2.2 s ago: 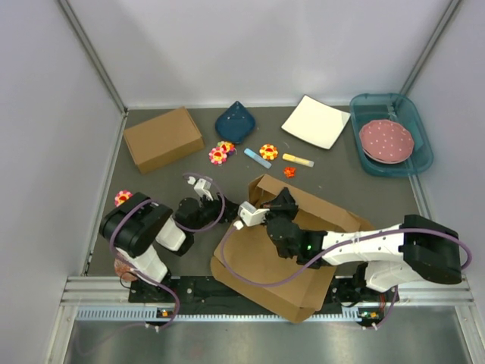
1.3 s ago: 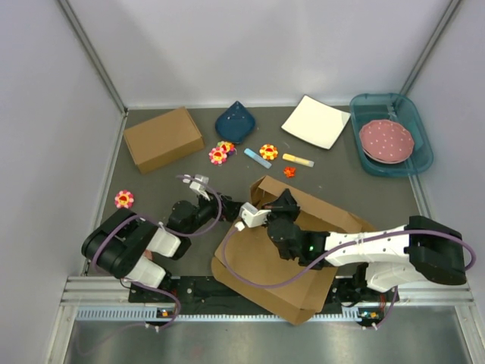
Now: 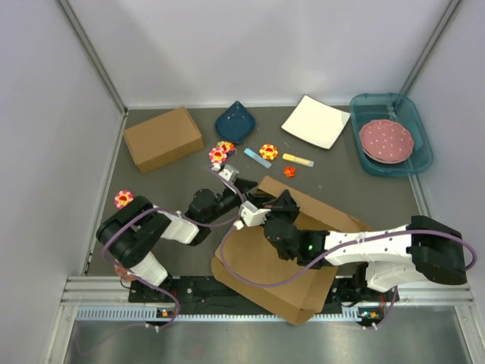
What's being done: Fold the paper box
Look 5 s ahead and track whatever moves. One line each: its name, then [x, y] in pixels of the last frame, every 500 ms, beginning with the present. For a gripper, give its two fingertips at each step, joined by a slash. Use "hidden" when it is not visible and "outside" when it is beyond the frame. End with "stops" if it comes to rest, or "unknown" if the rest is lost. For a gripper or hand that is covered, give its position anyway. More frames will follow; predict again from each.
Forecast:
unfolded brown cardboard box: [285, 249] [278, 251] [271, 253] [270, 253] [271, 253] [272, 247] [273, 241] [272, 237] [270, 237] stops
robot's left gripper: [258, 183]/[272, 195] [264, 189]/[264, 189] [263, 190]/[270, 196] [263, 195]/[263, 195] [262, 194]/[262, 194] [257, 192]/[257, 192] [247, 186]/[247, 186] [245, 186]/[245, 186] [239, 191]/[245, 192] [242, 193]/[242, 193] [237, 184]/[247, 186]
robot's right gripper: [285, 190]/[285, 190] [281, 190]/[281, 190] [282, 191]/[282, 191] [282, 191]/[282, 191] [281, 199]/[287, 189] [286, 199]/[299, 184] [280, 177]/[299, 165] [270, 174]/[284, 168] [266, 185]/[279, 179] stops

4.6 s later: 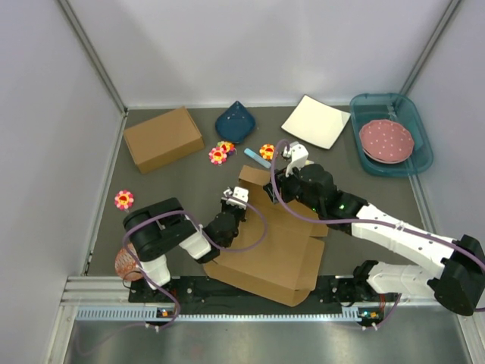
robot's left gripper: [242, 193]/[242, 193] [233, 182]/[249, 186] [242, 182]/[242, 182] [229, 180]/[229, 180] [234, 186]/[234, 186] [232, 188]/[232, 188] [232, 189]/[232, 189] [230, 190]/[230, 190] [229, 191]/[229, 191] [224, 191]/[224, 191] [223, 191]/[223, 191]
robot's right gripper: [265, 185]/[277, 179] [265, 185]/[277, 179] [265, 186]/[277, 179] [283, 175]/[304, 168] [316, 183]/[343, 180] [319, 189]/[341, 187] [319, 190]/[334, 188] [314, 191]/[314, 191] [301, 196]/[314, 198] [313, 211]/[327, 214] [311, 218]/[321, 220]

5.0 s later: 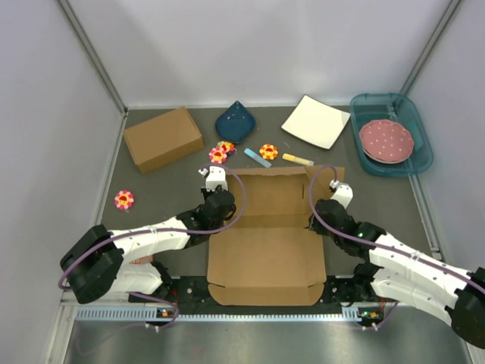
robot's right gripper: [312, 218]/[319, 219] [301, 219]/[303, 219] [292, 220]/[307, 217] [337, 187]/[358, 193] [329, 194]/[347, 198] [327, 204]/[329, 204] [313, 204]/[313, 204] [295, 209]/[299, 209] [287, 210]/[302, 207] [319, 188]/[334, 186] [352, 180]/[365, 188]

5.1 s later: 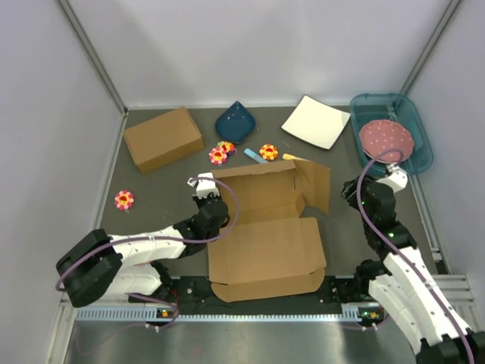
robot's left gripper: [215, 191]/[215, 191] [215, 191]/[215, 191] [217, 190]/[217, 190] [222, 190]/[222, 190] [225, 189]/[225, 189] [225, 189]/[225, 189] [225, 190]/[225, 190] [223, 188]/[223, 188] [224, 189]/[224, 189] [225, 187]/[225, 187] [233, 181]/[233, 181]
robot's right gripper: [346, 183]/[359, 191] [311, 185]/[322, 188] [296, 196]/[309, 194] [287, 193]/[302, 190] [301, 186]/[304, 186] [305, 185]/[309, 184] [305, 185]/[305, 185] [300, 195]/[309, 194] [300, 197]/[307, 196] [304, 199]/[304, 199] [311, 194]/[311, 194]

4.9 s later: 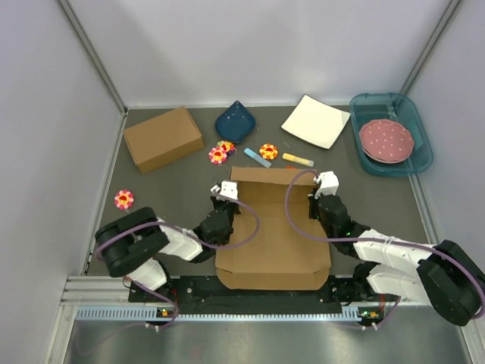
robot's left gripper: [232, 185]/[232, 185] [232, 178]/[232, 178] [230, 180]/[230, 180] [230, 179]/[230, 179] [231, 180]/[231, 180] [229, 185]/[231, 186] [221, 183]/[239, 186] [229, 192]/[246, 198] [236, 189]/[236, 189] [237, 182]/[240, 183] [240, 186]/[240, 186]
robot's right gripper: [311, 197]/[311, 197] [308, 187]/[309, 187] [301, 188]/[320, 187] [309, 187]/[333, 186] [306, 168]/[320, 173] [306, 171]/[313, 172] [308, 171]/[314, 173] [309, 172]/[315, 173] [311, 175]/[317, 176] [310, 178]/[319, 180] [307, 174]/[320, 177]

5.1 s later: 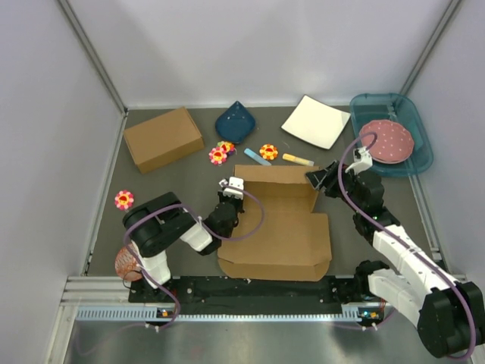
robot's left gripper: [237, 186]/[241, 187] [228, 184]/[245, 187] [230, 182]/[230, 182] [233, 177]/[233, 177] [226, 179]/[237, 180] [231, 183]/[231, 183] [221, 185]/[236, 185] [229, 186]/[229, 186] [211, 193]/[231, 193] [211, 191]/[233, 191] [206, 192]/[231, 194]

